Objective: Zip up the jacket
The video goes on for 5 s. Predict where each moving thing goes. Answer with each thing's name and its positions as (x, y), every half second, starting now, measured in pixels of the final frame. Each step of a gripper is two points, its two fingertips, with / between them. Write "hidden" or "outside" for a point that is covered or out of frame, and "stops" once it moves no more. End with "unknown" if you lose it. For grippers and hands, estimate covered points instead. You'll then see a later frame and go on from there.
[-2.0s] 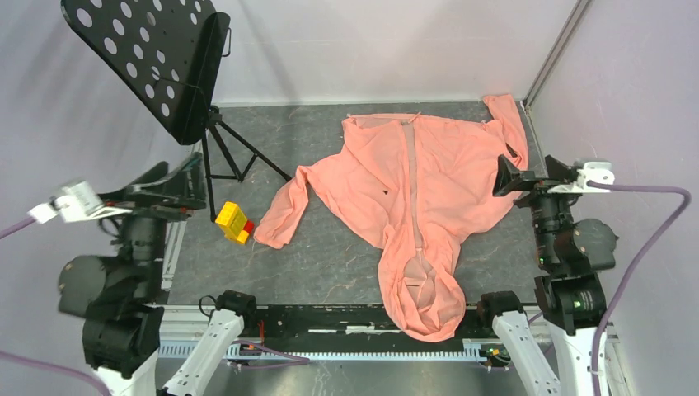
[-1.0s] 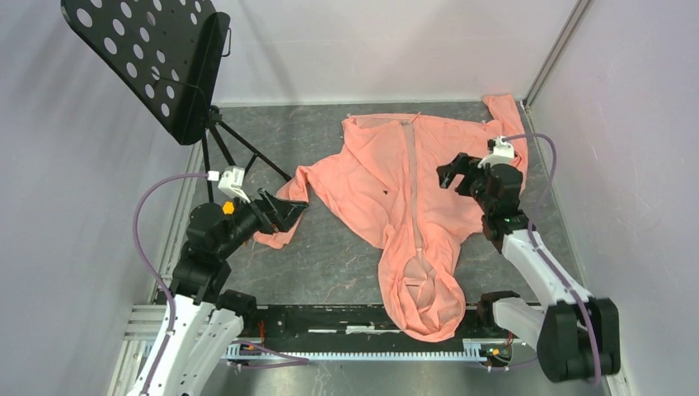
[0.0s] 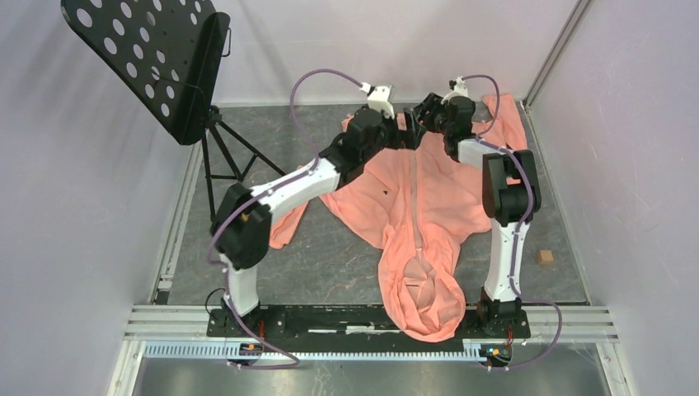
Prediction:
robot's left gripper: (395, 124)/(422, 127) (379, 109)/(404, 110) (376, 119)/(399, 119) (377, 121)/(400, 121) (377, 122)/(400, 122) (371, 119)/(390, 118) (372, 116)/(391, 119) (367, 131)/(386, 131) (367, 128)/(386, 126) (368, 125)/(386, 124) (370, 121)/(388, 119)
robot's right gripper: (410, 111)/(423, 116) (415, 109)/(425, 114) (415, 113)/(422, 117) (413, 113)/(418, 116) (414, 110)/(414, 110) (409, 101)/(409, 101) (404, 96)/(404, 96) (402, 95)/(413, 96) (397, 114)/(408, 112) (400, 118)/(405, 117) (400, 113)/(400, 113)

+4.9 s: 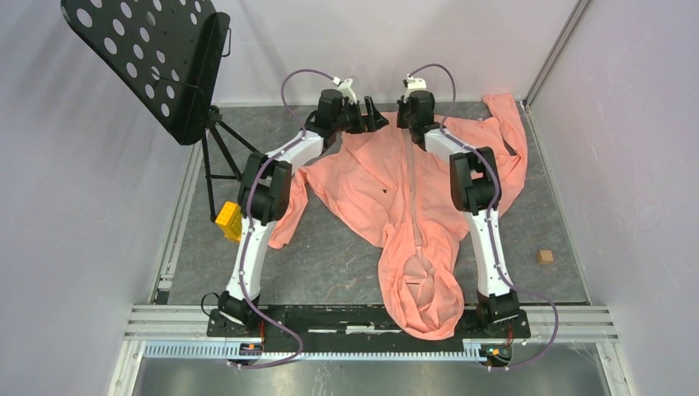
robot's left gripper: (369, 124)/(388, 122) (378, 109)/(393, 113) (381, 111)/(396, 116) (382, 98)/(396, 106) (387, 100)/(395, 106) (386, 112)/(393, 117) (387, 106)/(394, 110) stops
robot's right gripper: (401, 114)/(401, 114) (401, 91)/(401, 91) (396, 101)/(396, 101) (393, 96)/(393, 96) (391, 94)/(391, 94) (391, 94)/(391, 94) (391, 94)/(391, 94) (391, 94)/(391, 94) (390, 94)/(390, 94) (388, 94)/(392, 96) (421, 90)/(433, 92)

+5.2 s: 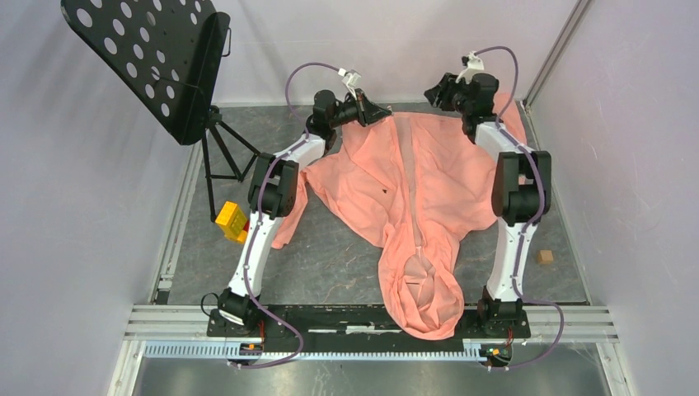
robot's left gripper: (390, 111)/(390, 111) (390, 113)/(390, 113) (392, 115)/(392, 115) (392, 114)/(392, 114) (393, 115)/(393, 115) (394, 115)/(394, 115) (395, 116)/(395, 116) (398, 124)/(398, 124) (403, 136)/(403, 136) (397, 132)/(397, 132) (394, 128)/(394, 128)
robot's right gripper: (425, 93)/(436, 94) (412, 111)/(423, 109) (415, 120)/(425, 117) (414, 120)/(426, 117) (412, 120)/(421, 118) (417, 116)/(418, 116) (423, 109)/(423, 109) (418, 133)/(418, 133) (416, 132)/(416, 132) (408, 135)/(408, 135) (407, 136)/(407, 136)

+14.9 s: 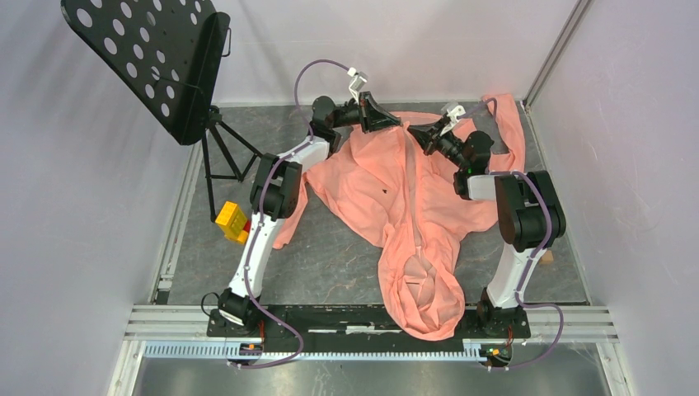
robot's left gripper: (400, 122)/(400, 122) (401, 125)/(401, 125) (402, 124)/(402, 124) (401, 124)/(401, 124) (398, 126)/(398, 128) (391, 120)/(394, 136) (378, 113)/(389, 120) (389, 112)/(402, 115) (391, 118)/(398, 121) (390, 113)/(396, 117) (386, 107)/(394, 112)

